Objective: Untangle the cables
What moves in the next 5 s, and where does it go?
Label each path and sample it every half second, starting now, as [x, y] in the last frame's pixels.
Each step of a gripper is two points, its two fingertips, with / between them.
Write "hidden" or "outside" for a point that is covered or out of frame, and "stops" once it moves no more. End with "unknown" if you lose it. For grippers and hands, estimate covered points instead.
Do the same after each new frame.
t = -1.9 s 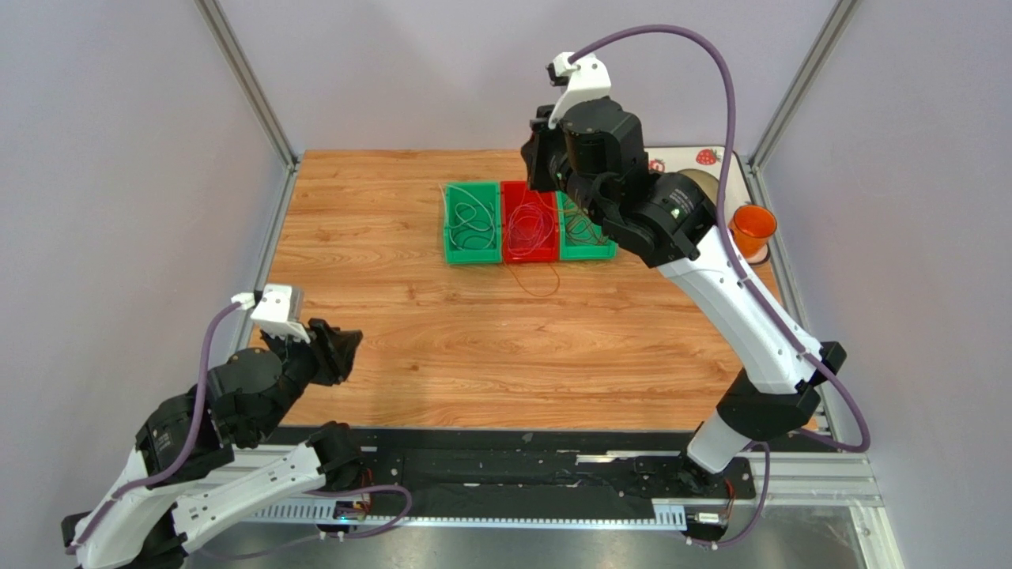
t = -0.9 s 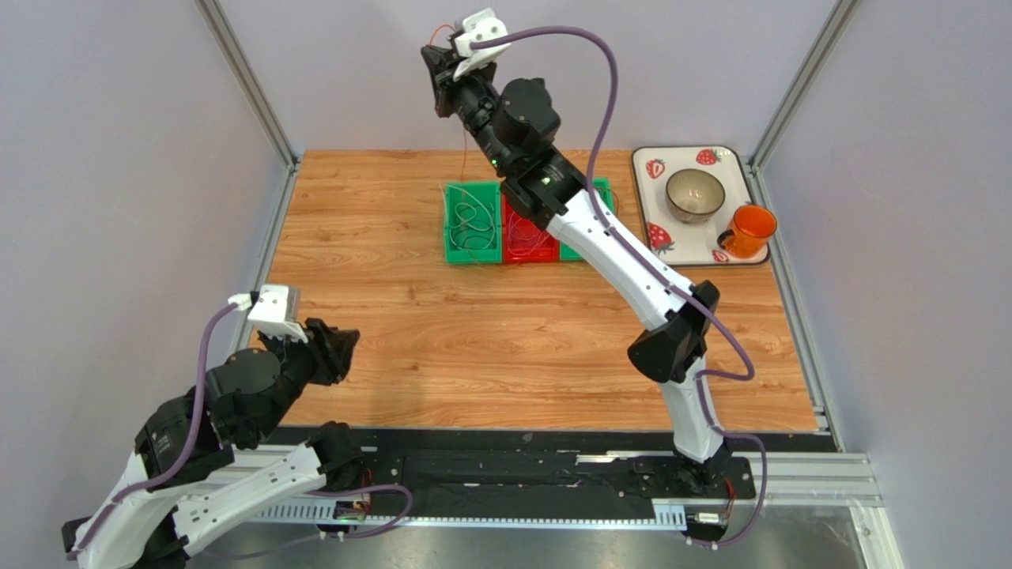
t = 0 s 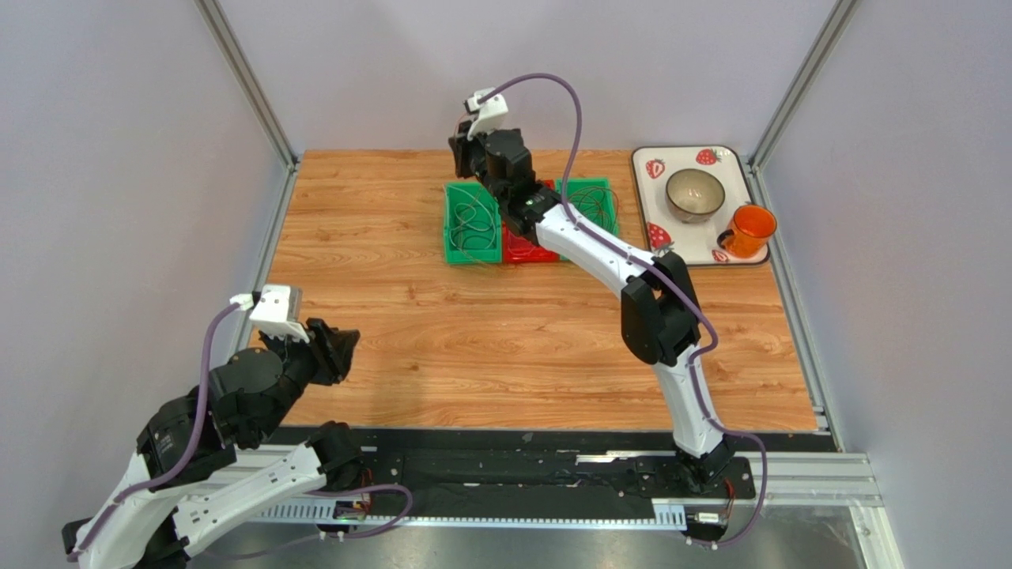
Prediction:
thin orange cable: [471, 209] [470, 212] [470, 207] [471, 211] [475, 223] [480, 225] [486, 224] stops
robot's right gripper: [454, 138]/[454, 138] [446, 159]/[446, 159] [442, 185]/[442, 185] [457, 207]/[457, 207] [465, 224]/[467, 224] [460, 219]/[475, 213] [481, 229]/[503, 219] [496, 256]/[517, 246] [515, 190]/[534, 187] [512, 194]/[530, 189] [517, 198]/[535, 191]

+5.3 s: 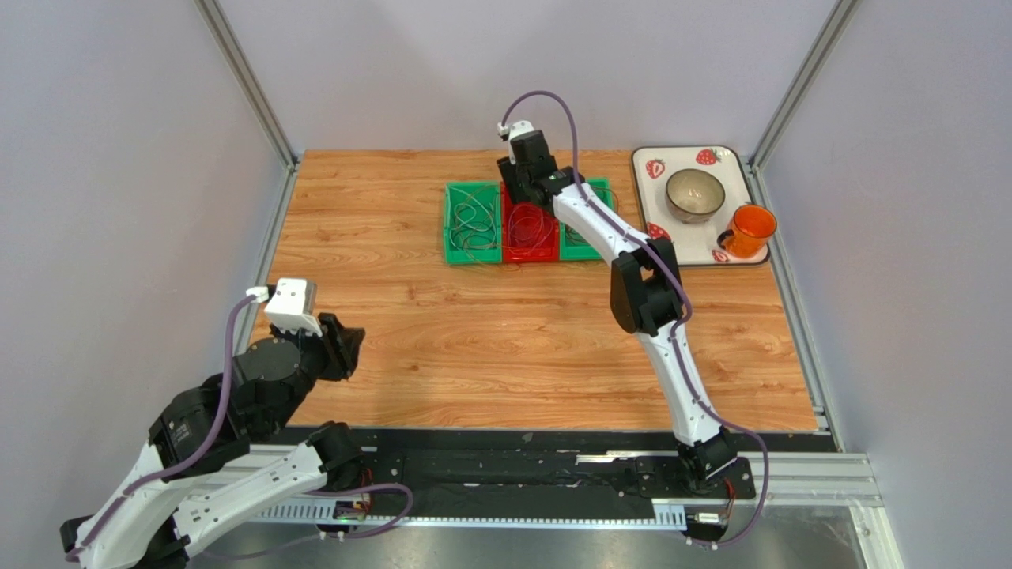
thin orange cable: [489, 223] [489, 223] [489, 223] [489, 223] [484, 209] [477, 202] [463, 194] [465, 204] [479, 233] stops
robot's right gripper: [519, 192]/[538, 184] [523, 195]/[538, 189] [527, 191]/[529, 190] [535, 210]/[536, 209] [527, 169]/[527, 169] [505, 164]/[505, 164] [474, 153]/[474, 153] [477, 184]/[477, 184] [491, 198]/[492, 198] [480, 188]/[501, 182] [475, 231]/[495, 224]

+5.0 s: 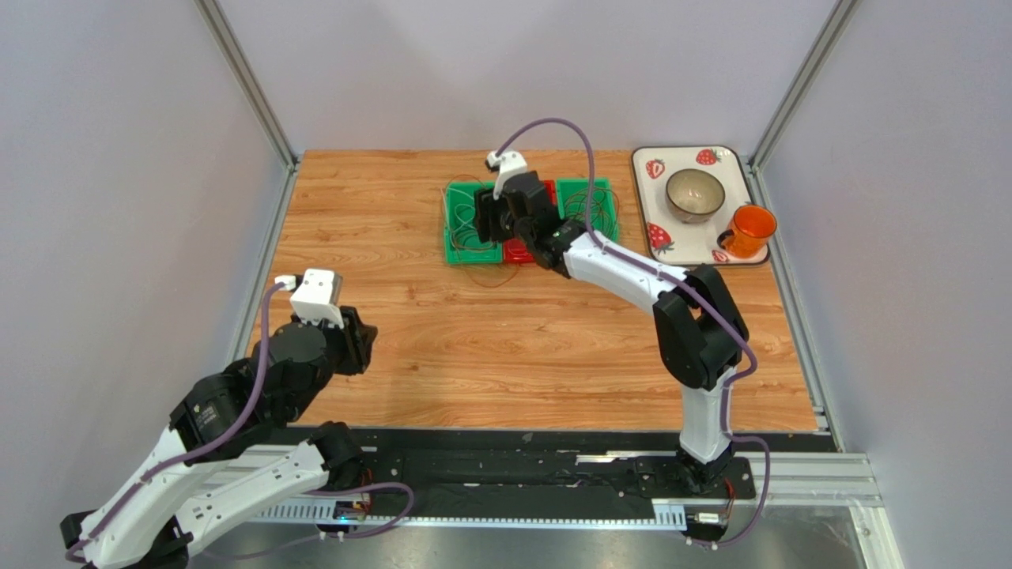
thin orange cable: [481, 240] [481, 240] [481, 240] [481, 240] [481, 240] [479, 240] [473, 227] [470, 216] [468, 205] stops
robot's right gripper: [475, 222]/[495, 216] [456, 279]/[473, 272] [462, 279]/[478, 273] [467, 279]/[478, 275] [470, 280]/[474, 279] [470, 281]/[470, 280] [453, 235]/[453, 235] [455, 208]/[455, 208] [464, 216]/[464, 216] [468, 230]/[472, 227] [469, 234]/[481, 227]

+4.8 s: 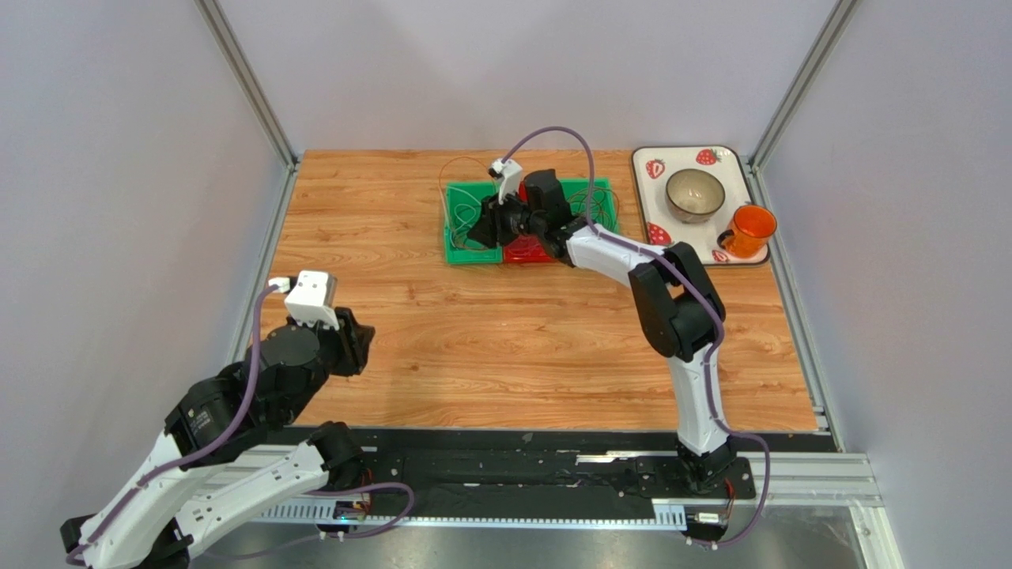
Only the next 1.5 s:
robot's left gripper: [356, 326]/[372, 328] [349, 325]/[383, 329] [342, 323]/[391, 328] [391, 304]/[438, 307]
robot's right gripper: [469, 233]/[478, 227] [467, 249]/[482, 238] [489, 286]/[512, 273] [549, 293]/[577, 286]

